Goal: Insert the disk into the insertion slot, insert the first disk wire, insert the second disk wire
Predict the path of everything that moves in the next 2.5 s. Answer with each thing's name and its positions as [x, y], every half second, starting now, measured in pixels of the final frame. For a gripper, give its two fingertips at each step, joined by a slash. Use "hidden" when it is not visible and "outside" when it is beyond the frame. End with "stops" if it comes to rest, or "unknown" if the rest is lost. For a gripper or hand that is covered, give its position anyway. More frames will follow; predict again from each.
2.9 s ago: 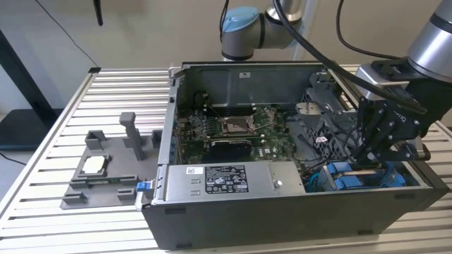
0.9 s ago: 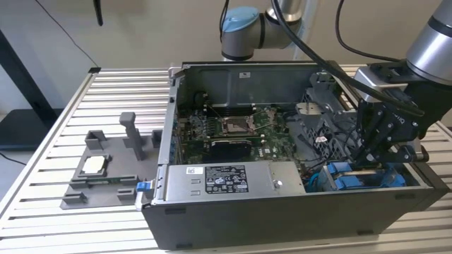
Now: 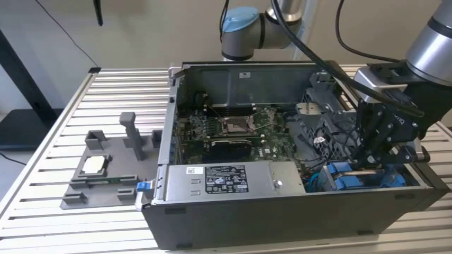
gripper: [357, 158]/[360, 163] [357, 156]/[362, 163] [360, 153]/[364, 159] [362, 150]/[366, 156] stops

